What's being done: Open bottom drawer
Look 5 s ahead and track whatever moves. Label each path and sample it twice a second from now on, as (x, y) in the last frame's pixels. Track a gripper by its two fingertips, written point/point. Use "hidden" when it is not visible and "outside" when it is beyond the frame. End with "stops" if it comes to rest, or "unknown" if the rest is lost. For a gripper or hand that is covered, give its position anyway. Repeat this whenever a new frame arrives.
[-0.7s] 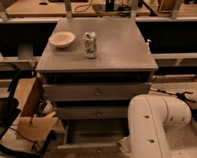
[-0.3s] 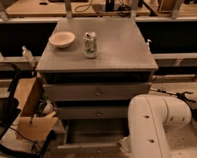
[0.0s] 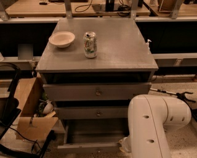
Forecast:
gray drawer with round knob: (96, 136) (96, 136) (96, 136) (96, 136) (96, 136) (96, 137) (96, 139) (96, 140) stops
robot gripper: (119, 142)/(120, 148) (119, 142)/(120, 153) (118, 142)/(121, 155) (118, 141)/(120, 155) (118, 141)/(120, 156) (118, 142)/(120, 153) (119, 145)/(120, 153) (119, 147)/(120, 154) (119, 148)/(120, 154) stops

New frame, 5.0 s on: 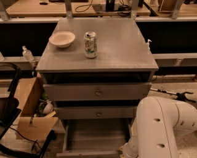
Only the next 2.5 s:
robot gripper: (119, 149)/(120, 156) (119, 149)/(120, 156) (119, 150)/(120, 156) (119, 150)/(120, 157) (119, 150)/(122, 157) (119, 145)/(123, 157)

